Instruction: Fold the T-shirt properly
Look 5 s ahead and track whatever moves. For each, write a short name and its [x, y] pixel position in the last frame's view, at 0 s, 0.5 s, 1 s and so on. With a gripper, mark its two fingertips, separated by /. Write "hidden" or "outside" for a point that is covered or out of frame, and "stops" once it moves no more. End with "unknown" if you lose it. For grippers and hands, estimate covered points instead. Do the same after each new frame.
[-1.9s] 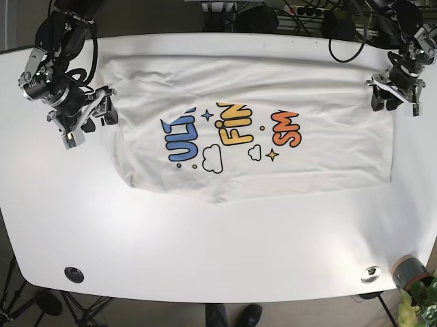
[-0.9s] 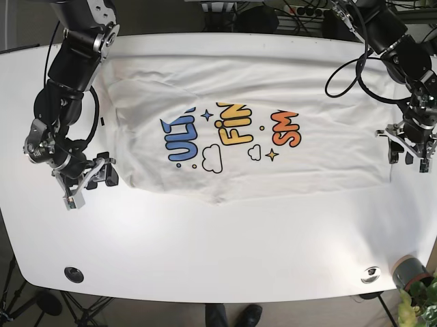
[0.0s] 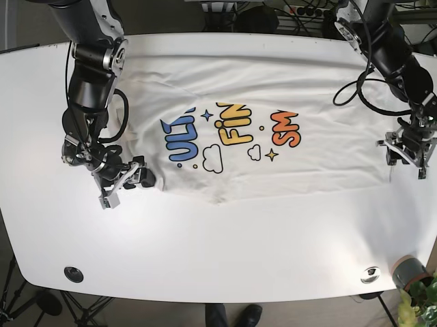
white printed T-shirt: [247, 125] [247, 125] [247, 125] [247, 125] [247, 125] [245, 130] [243, 131] [239, 122] [236, 109] [234, 99] [234, 99]
robot's left gripper: [402, 165]/[390, 165] [409, 180]/[387, 187] [396, 183]/[375, 191] [395, 181]/[376, 189] [381, 188]/[380, 188] [384, 202]/[383, 202] [387, 200]/[387, 200] [395, 180]/[395, 180] [399, 153]/[398, 153] [400, 132]/[389, 132] [409, 144]/[386, 144]
robot's right gripper: [149, 183]/[133, 184] [143, 182]/[142, 182] [144, 181]/[142, 181] [143, 182]/[142, 182] [143, 182]/[141, 182] [129, 188]/[128, 188] [114, 187]/[113, 188] [102, 160]/[100, 161] [101, 129]/[100, 130] [109, 107]/[96, 110] [124, 117]/[93, 125]

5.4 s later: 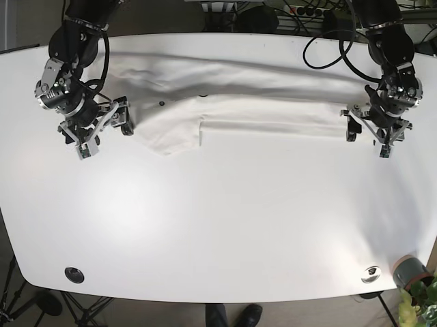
robot's left gripper: [375, 146]/[352, 142] [370, 129]/[348, 126] stops
robot's right gripper: [131, 135]/[101, 144] [131, 149]/[99, 159] [145, 140]/[117, 146] [164, 138]/[138, 146] [153, 141]/[152, 142] [137, 124]/[136, 125] [124, 108]/[123, 108] [124, 89]/[99, 92] [147, 98]/[121, 105] [168, 92]/[143, 104] [139, 100]/[133, 102]

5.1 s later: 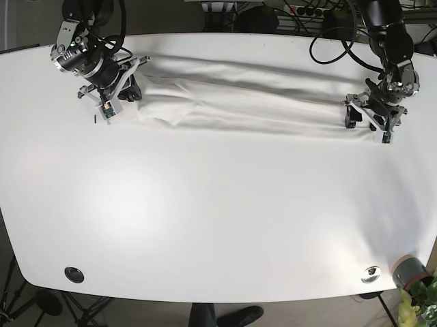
white printed T-shirt: [236, 97] [235, 97] [235, 97] [235, 97] [235, 97] [236, 97] [237, 100] [237, 111] [237, 122] [236, 130] [236, 130]
robot's left gripper: [372, 127]/[351, 125] [372, 126]/[351, 124] [372, 126]/[351, 125] [372, 126]/[351, 125] [372, 126]/[351, 124] [372, 126]/[351, 124] [372, 126]/[351, 125] [372, 127]/[351, 125] [372, 127]/[351, 126] [373, 136]/[349, 133] [391, 161]/[367, 159]
robot's right gripper: [137, 98]/[136, 99] [121, 84]/[113, 85] [113, 76]/[107, 77] [113, 107]/[100, 110] [143, 128]/[131, 133] [160, 114]/[147, 120] [156, 84]/[145, 88] [144, 95]/[133, 98] [143, 134]/[133, 137] [140, 138]/[130, 142] [138, 138]/[128, 142]

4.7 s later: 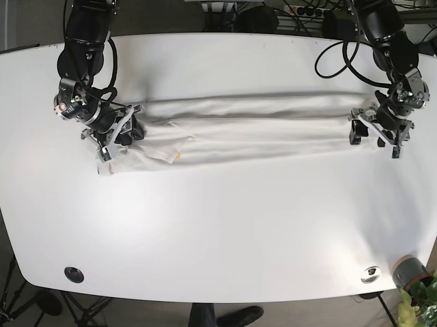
white printed T-shirt: [236, 130] [236, 130] [236, 130] [233, 131] [225, 132] [216, 133] [208, 134] [204, 135] stops
robot's left gripper: [379, 148]/[354, 146] [401, 151]/[376, 152] [392, 124]/[372, 129] [376, 129]/[359, 132] [366, 124]/[364, 124] [338, 138]/[336, 137] [284, 149]/[281, 148] [266, 151]/[263, 150] [256, 163]/[235, 157] [220, 174]/[197, 159] [261, 175]/[239, 166]
robot's right gripper: [139, 138]/[128, 142] [138, 138]/[127, 142] [139, 138]/[128, 142] [140, 138]/[130, 142] [142, 139]/[131, 142] [144, 139]/[134, 142] [146, 139]/[135, 142] [146, 139]/[135, 142] [146, 139]/[135, 143] [149, 140]/[138, 143] [144, 148]/[132, 152]

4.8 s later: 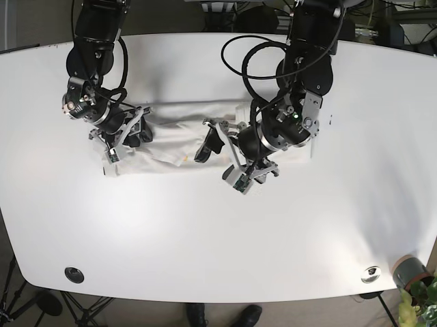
white printed T-shirt: [204, 136] [204, 136] [204, 136] [204, 136] [204, 136] [203, 135] [193, 137] [183, 141] [176, 147] [178, 148] [178, 139]
robot's left gripper: [228, 178]/[204, 162] [278, 164]/[278, 164] [300, 149]/[300, 149] [309, 141]/[309, 141] [310, 138]/[310, 138] [306, 137]/[305, 137] [297, 137]/[297, 137] [264, 145]/[263, 145] [236, 144]/[236, 144] [222, 141]/[222, 141] [223, 141]/[222, 141]
robot's right gripper: [148, 141]/[137, 144] [125, 162]/[104, 166] [100, 161]/[75, 157] [105, 149]/[84, 141] [139, 150]/[118, 146] [128, 146]/[123, 145] [115, 147]/[113, 147] [115, 158]/[113, 158] [138, 157]/[136, 158] [186, 153]/[184, 154] [209, 144]/[188, 157]

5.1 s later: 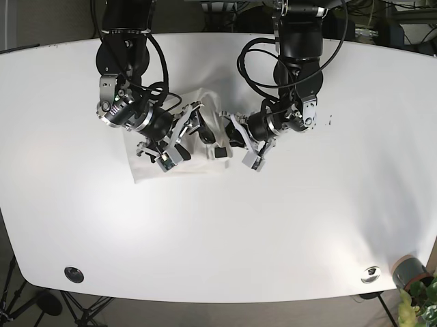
white printed T-shirt: [178, 136] [178, 135] [179, 134] [180, 134] [180, 134] [181, 139] [184, 146] [184, 146] [185, 144] stops
robot's left gripper: [223, 141]/[222, 141] [223, 142]/[223, 142] [244, 155]/[243, 154] [291, 140]/[290, 139] [304, 138]/[303, 138] [304, 138]/[303, 138] [302, 131]/[301, 131] [302, 131]/[301, 130] [301, 130]/[301, 130] [284, 144]/[283, 144] [235, 163]/[235, 163]
robot's right gripper: [210, 143]/[188, 157] [210, 145]/[187, 160] [220, 154]/[194, 176] [221, 145]/[198, 168] [210, 144]/[206, 149] [215, 156]/[214, 157] [210, 174]/[209, 175] [215, 172]/[214, 173] [220, 165]/[210, 173] [203, 191]/[185, 205] [146, 188]/[126, 196]

